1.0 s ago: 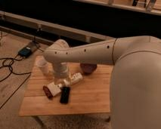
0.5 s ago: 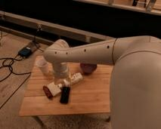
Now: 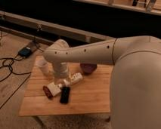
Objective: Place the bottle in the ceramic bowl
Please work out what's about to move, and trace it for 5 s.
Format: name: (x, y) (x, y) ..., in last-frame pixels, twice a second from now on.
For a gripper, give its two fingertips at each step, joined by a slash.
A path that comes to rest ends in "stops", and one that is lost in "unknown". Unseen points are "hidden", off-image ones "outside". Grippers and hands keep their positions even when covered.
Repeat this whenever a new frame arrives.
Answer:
robot's right gripper: (56, 85)/(72, 83) (56, 85)/(72, 83) (56, 85)/(72, 83) (58, 84)/(73, 83) (61, 80)/(75, 81) (63, 78)/(76, 81) (64, 77)/(76, 81) (64, 77)/(76, 82) (62, 78)/(74, 82) (63, 79)/(75, 82) (63, 79)/(75, 83)

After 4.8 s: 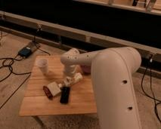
clear plastic bottle with white cap: (72, 80) (71, 79) (70, 79) (68, 74) (69, 69) (78, 65) (84, 62) (88, 58) (90, 54) (89, 56) (88, 59)
robot's right gripper: (64, 79)/(76, 83) (63, 79)/(75, 83) (65, 81)/(72, 83) (66, 77)/(70, 78) (68, 73)/(72, 74) (77, 69)/(80, 70) (83, 66)/(87, 67) (86, 63)/(90, 64) (89, 61)/(92, 62) (88, 61)/(93, 62) (81, 61)/(94, 63)

